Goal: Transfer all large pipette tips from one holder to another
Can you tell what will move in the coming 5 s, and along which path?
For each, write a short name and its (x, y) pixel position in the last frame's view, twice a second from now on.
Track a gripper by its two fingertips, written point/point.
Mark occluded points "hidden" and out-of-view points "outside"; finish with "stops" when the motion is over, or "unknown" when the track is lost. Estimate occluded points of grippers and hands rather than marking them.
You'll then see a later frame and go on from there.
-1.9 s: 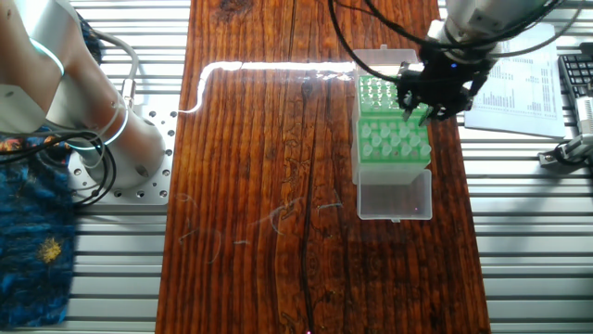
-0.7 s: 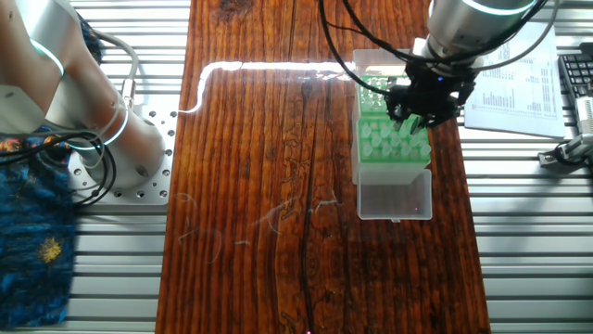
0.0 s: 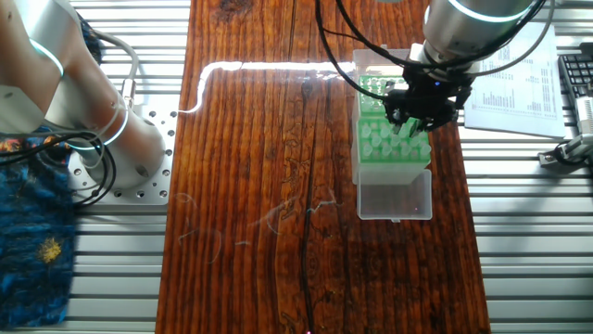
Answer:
large translucent pipette tip: (395, 146) (395, 146) (395, 146) (397, 144) (402, 140) (406, 135) (414, 127) (421, 117) (428, 109) (432, 101) (430, 93)
gripper: (398, 131)/(409, 133) (400, 131)/(406, 133) (401, 132)/(406, 133) (406, 129)/(411, 130) (408, 126)/(414, 128) (415, 120)/(420, 121) (420, 112)/(425, 113) (428, 101)/(434, 102) (439, 87)/(446, 89) (443, 79)/(449, 80) (441, 67)/(447, 69)

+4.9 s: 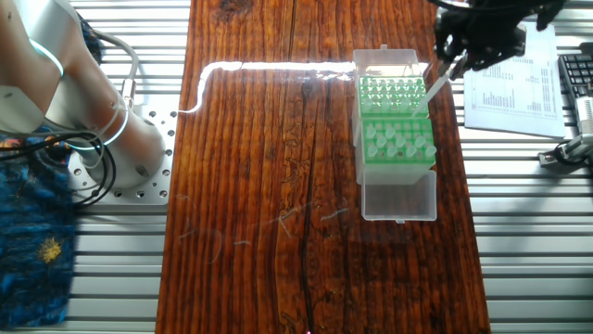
large translucent pipette tip: (430, 96) (431, 85) (432, 80) (435, 80) (435, 80) (435, 82) (435, 84) (436, 87) (413, 122) stops
gripper: (441, 71)/(447, 73) (440, 61)/(446, 63) (439, 58)/(445, 61) (439, 54)/(445, 57) (442, 59)/(447, 61) (442, 58)/(448, 60) (441, 64)/(447, 66) (442, 67)/(448, 69) (441, 69)/(452, 73) (435, 85)/(447, 89) (410, 115)/(422, 119)

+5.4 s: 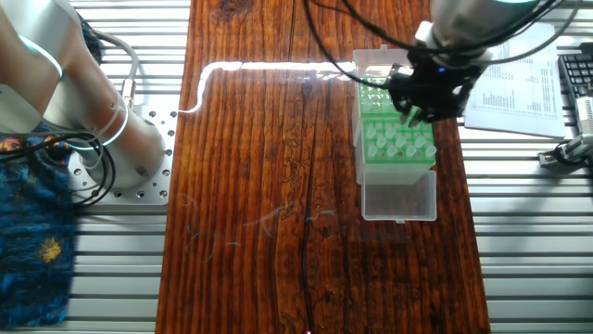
large translucent pipette tip: (382, 147) (382, 147) (382, 147) (382, 147) (382, 147) (382, 147) (382, 147) (382, 147) (383, 145) (386, 140) (390, 135)
gripper: (404, 121)/(406, 122) (393, 123)/(403, 128) (386, 123)/(396, 128) (385, 125)/(395, 129) (384, 127)/(398, 133) (380, 127)/(401, 134) (384, 130)/(395, 133) (387, 131)/(392, 132) (388, 129)/(393, 131) (393, 126)/(398, 127) (397, 119)/(402, 120)

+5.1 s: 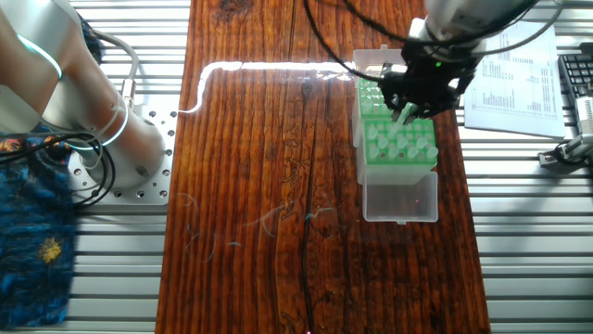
large translucent pipette tip: (391, 135) (400, 125) (404, 116) (408, 108) (411, 94) (413, 73) (409, 58) (405, 55) (401, 59) (397, 64) (395, 64)
gripper: (399, 118)/(404, 119) (407, 111)/(412, 113) (408, 102)/(414, 104) (412, 92)/(418, 94) (420, 76)/(426, 78) (418, 56)/(424, 58) (416, 34)/(422, 37) (410, 40)/(415, 42) (408, 41)/(414, 44) (401, 47)/(407, 49) (401, 47)/(407, 50)

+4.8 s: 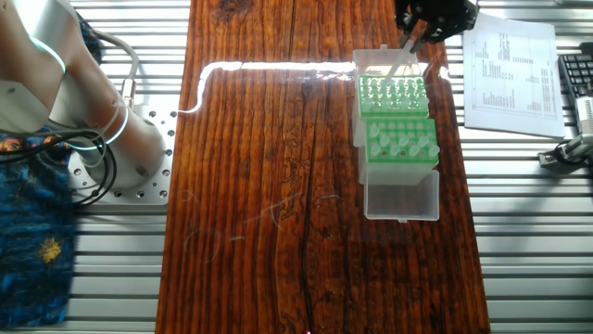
large translucent pipette tip: (397, 63) (393, 65) (391, 67) (389, 68) (389, 69) (390, 70) (391, 71) (389, 72) (383, 84) (376, 97) (369, 111)
gripper: (403, 46)/(408, 49) (398, 48)/(403, 50) (395, 50)/(400, 52) (395, 50)/(401, 52) (396, 51)/(401, 53) (396, 53)/(402, 55) (397, 53)/(402, 55) (394, 56)/(400, 59) (393, 59)/(399, 61) (389, 59)/(400, 64) (390, 78)/(401, 82)

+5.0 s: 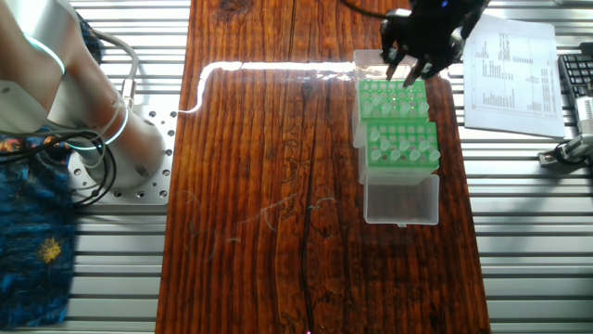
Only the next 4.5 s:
gripper: (390, 78)/(401, 82) (375, 104)/(385, 109) (366, 112)/(377, 116) (369, 125)/(380, 125) (366, 134)/(376, 132) (360, 132)/(370, 130) (369, 126)/(379, 124) (359, 131)/(380, 127) stops

